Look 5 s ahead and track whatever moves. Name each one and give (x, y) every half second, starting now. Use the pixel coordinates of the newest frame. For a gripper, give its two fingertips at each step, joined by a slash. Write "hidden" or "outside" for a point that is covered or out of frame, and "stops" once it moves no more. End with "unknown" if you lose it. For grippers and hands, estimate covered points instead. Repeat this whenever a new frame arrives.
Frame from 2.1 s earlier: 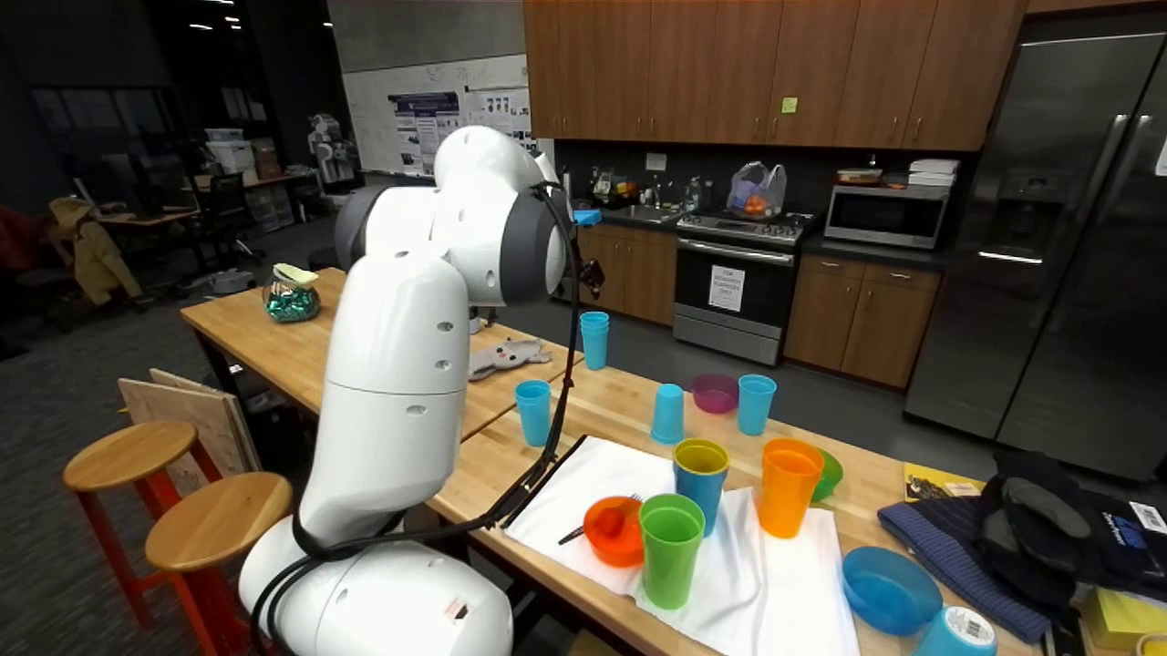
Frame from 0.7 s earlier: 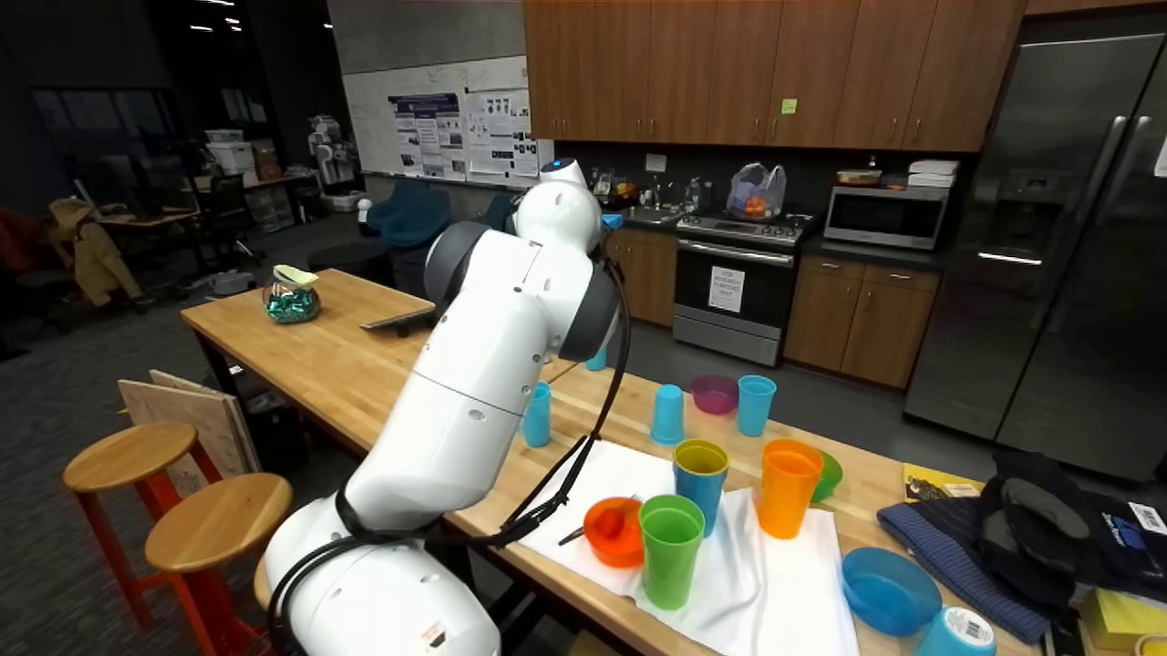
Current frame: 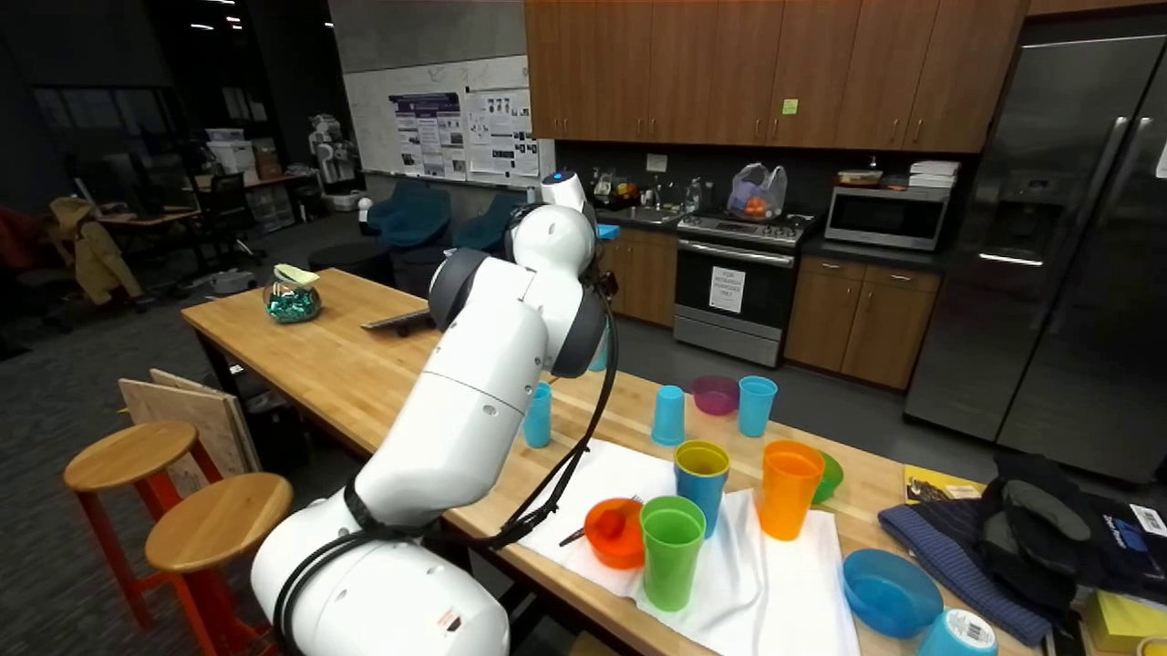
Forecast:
gripper: (578, 297)/(608, 302) (588, 302)/(618, 308) (591, 304)/(621, 310) (589, 311)/(618, 317) (588, 312)/(617, 318) (589, 309)/(617, 316) stops

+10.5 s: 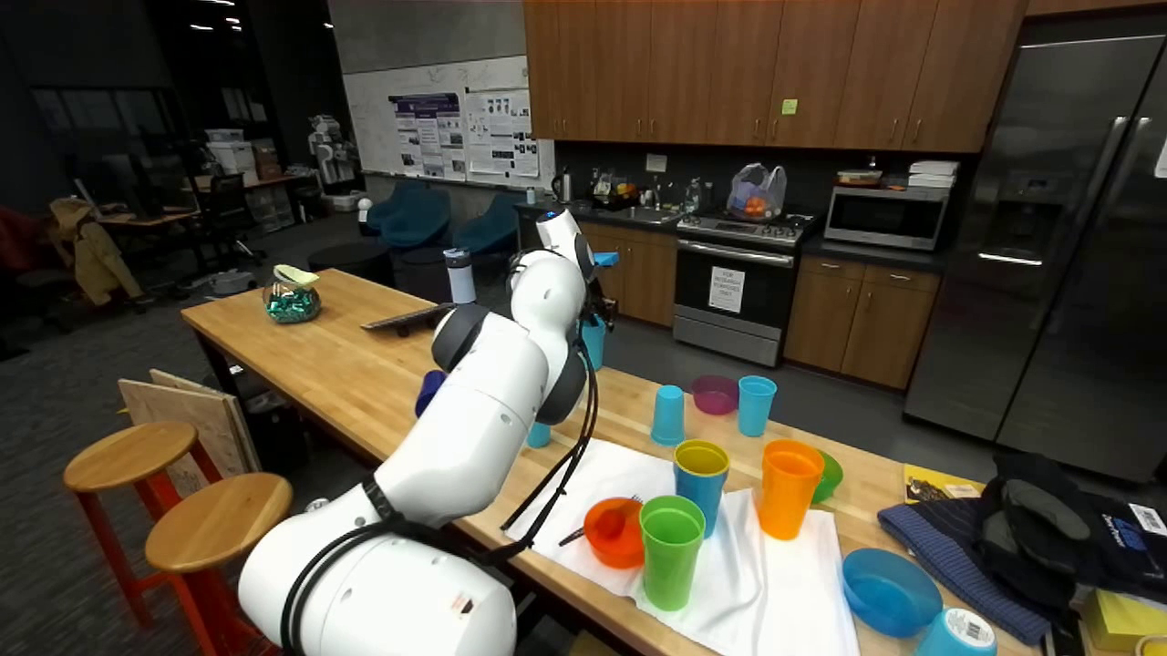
light blue plastic cup: (593, 341) (590, 343) (587, 348) (581, 355) (579, 361) (587, 366) (586, 371) (582, 387) (571, 407) (560, 425) (568, 423)
gripper: (599, 326)/(613, 327) (602, 326)/(604, 326) (599, 326)/(601, 326) (591, 333)/(592, 334) (588, 337)/(590, 337) (599, 340)/(601, 340) (598, 344)/(600, 344) (588, 356)/(590, 356) (574, 377)/(576, 377) (559, 404)/(561, 405) (573, 404)/(574, 405)

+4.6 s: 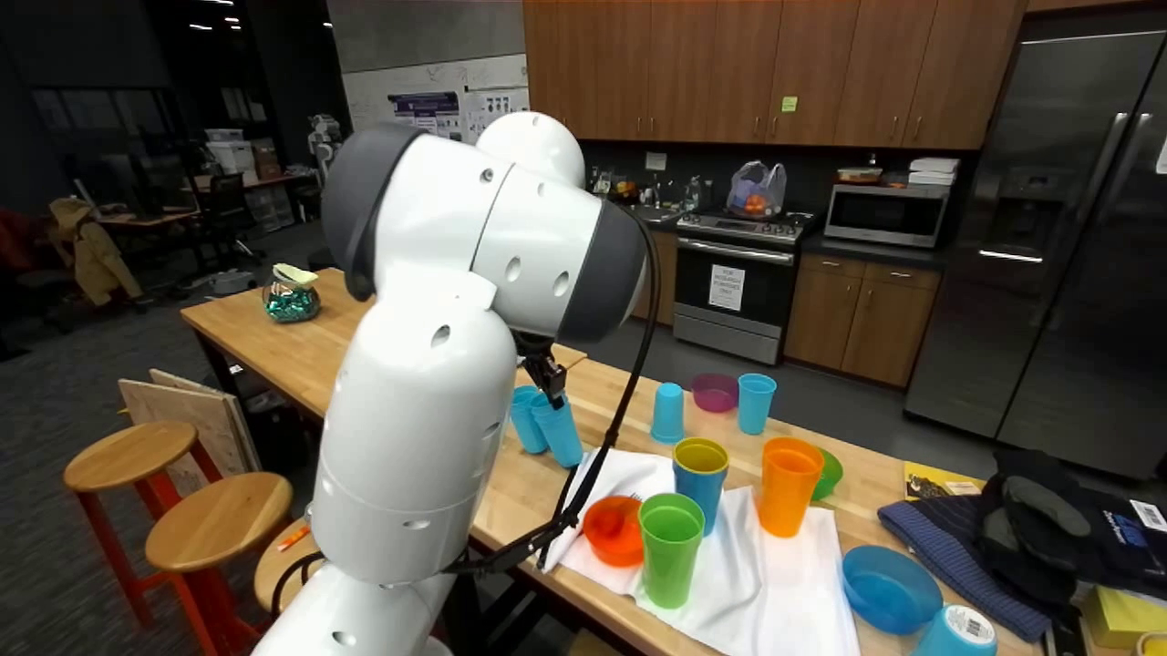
light blue plastic cup: (558, 428) (571, 421) (584, 417) (590, 421) (591, 421) (591, 421) (591, 421) (591, 421) (591, 421) (591, 421) hidden

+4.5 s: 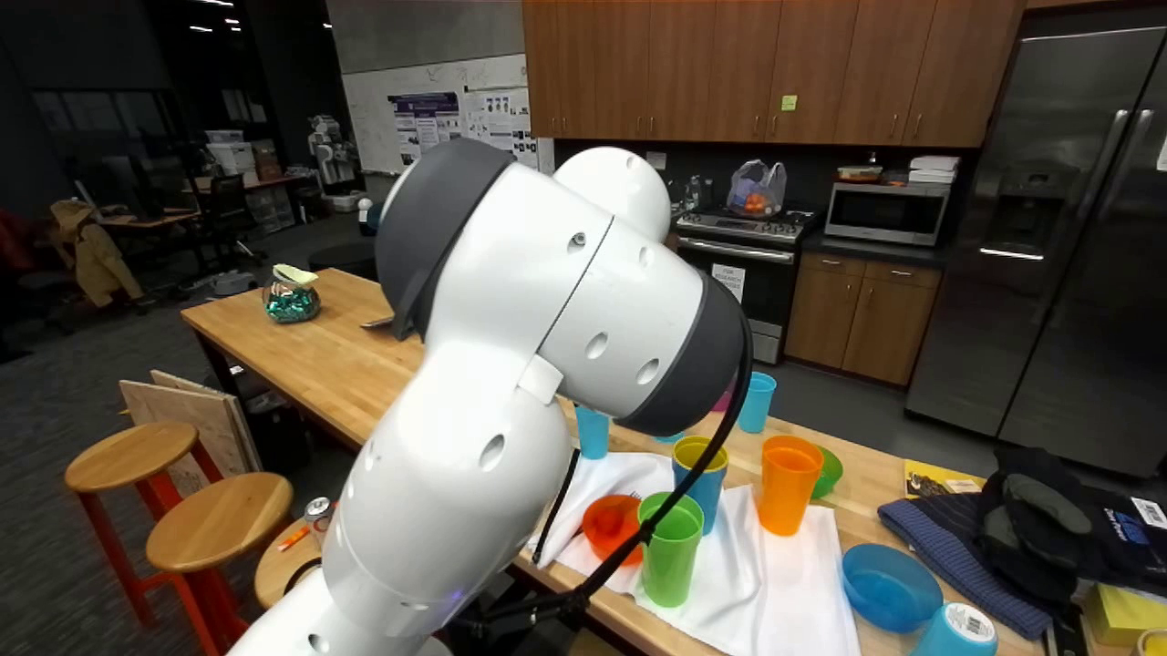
gripper: (579, 394)/(582, 404) (577, 393)/(582, 406) (574, 364)/(581, 394) (575, 348)/(581, 383) (573, 355)/(577, 390) (574, 364)/(575, 398) (567, 369)/(571, 400) (568, 377)/(574, 405) (589, 388)/(595, 416) (595, 398)/(604, 425) (598, 400)/(611, 426)

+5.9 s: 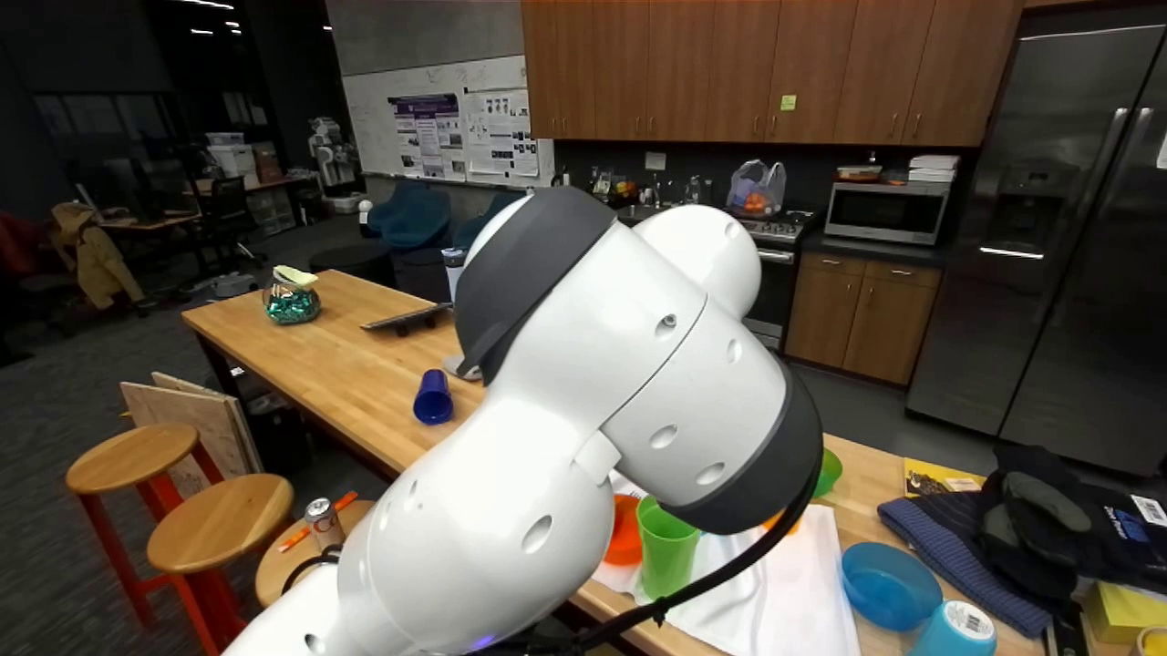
gripper: (587, 395)/(601, 426) (583, 388)/(598, 420) (605, 371)/(620, 406) (601, 372)/(616, 407) (595, 373)/(609, 407) (590, 375)/(601, 410) (585, 378)/(594, 412) (583, 386)/(591, 419) (583, 393)/(590, 425) (593, 403)/(601, 433) (600, 400)/(609, 429)

